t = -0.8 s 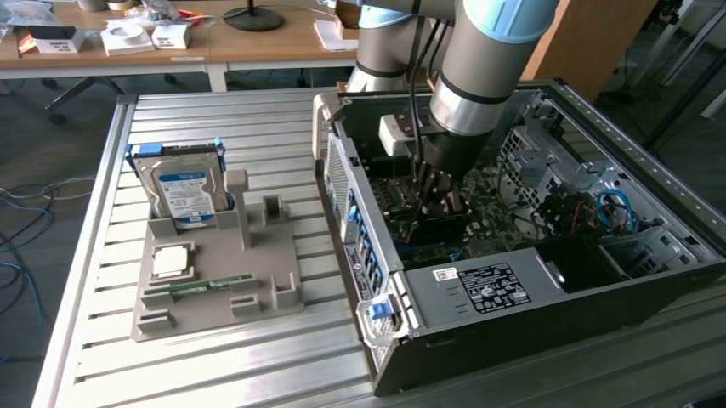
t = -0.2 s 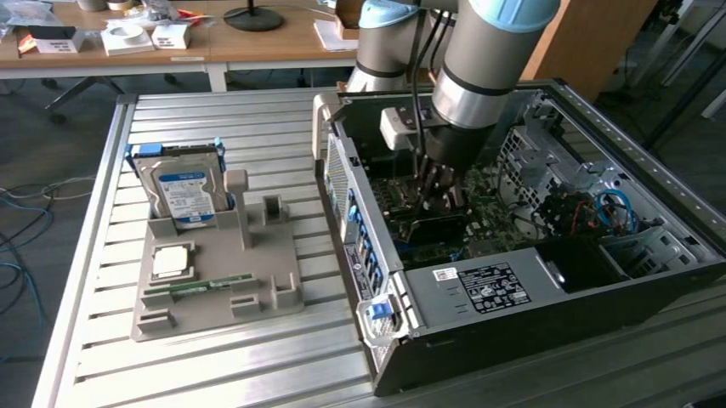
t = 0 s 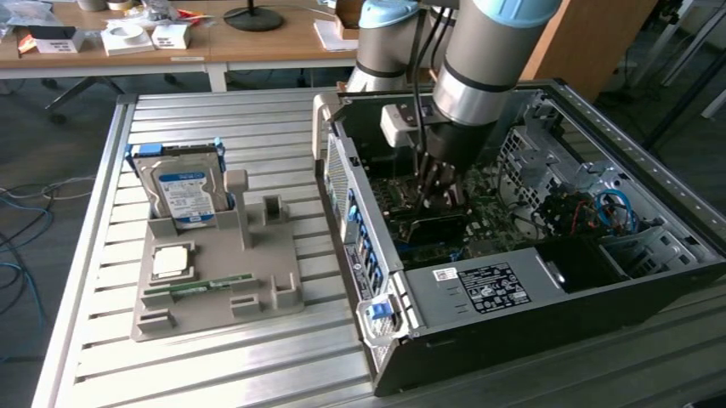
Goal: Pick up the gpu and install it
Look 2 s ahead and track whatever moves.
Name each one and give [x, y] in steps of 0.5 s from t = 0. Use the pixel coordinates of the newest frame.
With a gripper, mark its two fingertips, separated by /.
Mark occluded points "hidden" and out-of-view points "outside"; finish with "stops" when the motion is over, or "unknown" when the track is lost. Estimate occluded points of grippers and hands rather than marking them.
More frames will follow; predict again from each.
gripper: [422, 211]/[422, 211] [424, 205]/[424, 206] [426, 199]/[426, 199] [428, 193]/[428, 193] [428, 192]/[428, 192]

